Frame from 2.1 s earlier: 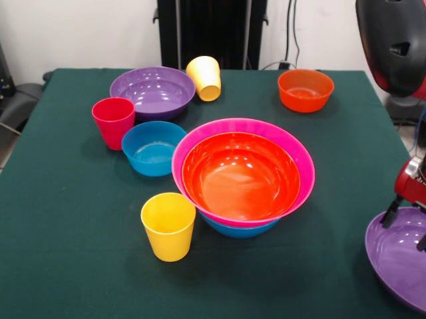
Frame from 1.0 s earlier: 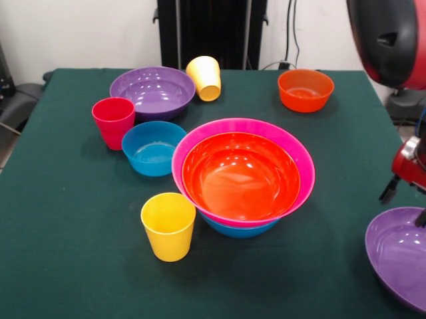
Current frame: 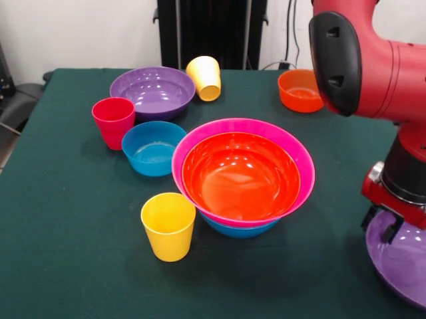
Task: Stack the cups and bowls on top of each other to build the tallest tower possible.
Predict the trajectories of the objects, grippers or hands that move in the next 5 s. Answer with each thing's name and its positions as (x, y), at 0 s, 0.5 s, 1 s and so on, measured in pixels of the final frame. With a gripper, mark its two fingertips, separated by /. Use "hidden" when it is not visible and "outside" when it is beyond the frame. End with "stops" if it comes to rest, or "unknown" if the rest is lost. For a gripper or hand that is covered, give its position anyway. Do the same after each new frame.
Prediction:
purple bowl: (422, 258) (425, 261) (425, 258) (425, 231) (425, 206) hidden hidden (425, 195) (421, 214) (389, 229) (361, 213)
gripper: (383, 242)/(369, 233) (385, 242)/(379, 239) (396, 237)/(391, 234) (420, 210)/(419, 210) outside outside outside outside (384, 168)/(384, 168) (338, 179)/(338, 179) (308, 166)/(308, 166)

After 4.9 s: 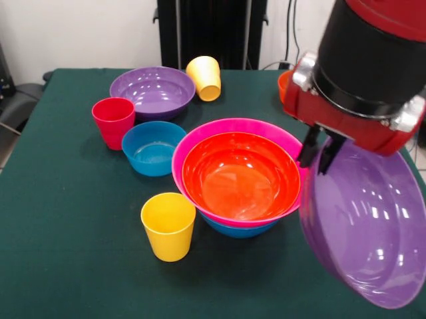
purple bowl: (365, 221) (345, 181) (311, 104) (257, 91) (227, 100) (223, 109) (231, 107) (231, 117) (235, 153) (251, 171) (242, 175)
gripper: (313, 170)/(313, 170) (288, 125)/(288, 125) (255, 53)/(255, 53) (195, 34)/(195, 34) (171, 55)/(171, 55) (175, 71)/(175, 71) (182, 66)/(182, 66) (188, 75)/(188, 75) (205, 94)/(176, 79) (205, 96)/(177, 81) (214, 92)/(185, 78)

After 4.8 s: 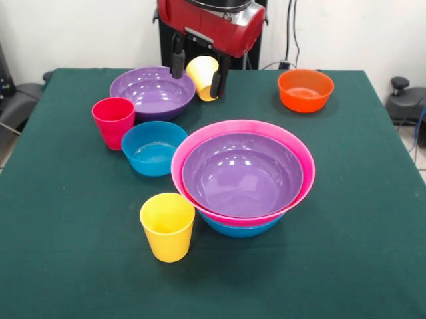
gripper: (210, 94)/(181, 79) (229, 86)/(198, 71) (228, 80)/(198, 66) (203, 95)/(176, 82) (186, 110)/(164, 97) (189, 104)/(168, 92) (205, 93)/(185, 83) (208, 92)/(188, 82) (193, 101)/(173, 91) (184, 110)/(166, 101) (188, 114)/(170, 104)

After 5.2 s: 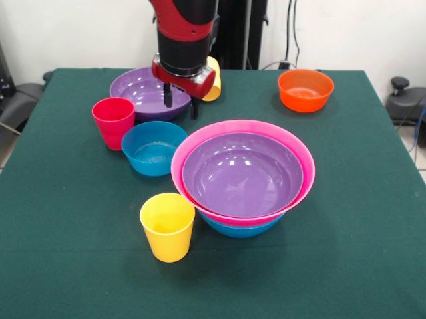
purple bowl: (152, 94) (150, 87) (145, 82) (143, 83) (141, 86) (140, 86) (140, 86) (140, 86) (140, 86) (141, 85) (142, 82)
gripper: (190, 116)/(172, 107) (192, 125)/(174, 117) (193, 128)/(176, 120) (191, 116)/(172, 108) (187, 93)/(167, 85) (185, 76)/(165, 67) (177, 66)/(159, 57) (172, 76)/(155, 68) (185, 91)/(168, 84) (192, 94)/(176, 88) (182, 92)/(178, 91)

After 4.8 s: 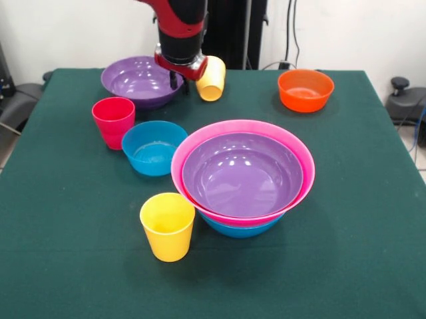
purple bowl: (142, 82) (142, 81) (141, 88) (144, 107) (145, 117) (146, 115) (152, 79) (161, 66) (172, 75) (189, 118) (223, 157)
pink cup: (114, 123) (114, 123) (114, 123) (102, 132) (91, 143) (75, 168) stops
small blue bowl: (154, 148) (154, 148) (154, 148) (154, 158) (154, 169) (156, 181) stops
gripper: (184, 92)/(179, 90) (181, 94)/(178, 92) (179, 106)/(176, 105) (179, 125)/(178, 124) (180, 132)/(180, 132) (185, 121)/(185, 121) (193, 84)/(193, 84) (203, 52)/(203, 52) (220, 74)/(220, 74) (237, 122)/(237, 122) (275, 170)/(275, 170)

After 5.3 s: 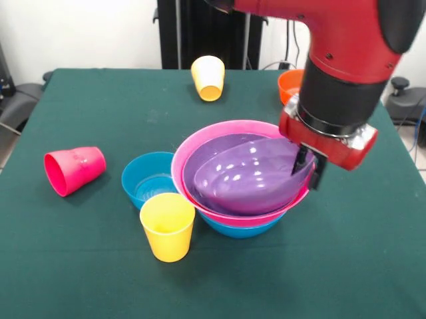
purple bowl: (254, 175) (248, 174) (242, 172) stops
gripper: (307, 188)/(303, 186) (319, 203)/(292, 187) (316, 210)/(288, 194) (318, 198)/(290, 181) (334, 139)/(304, 123) (365, 77)/(333, 63) (351, 50)/(324, 38) (326, 62)/(303, 49) (317, 79)/(295, 67) (315, 96)/(295, 83) (316, 102)/(296, 90)

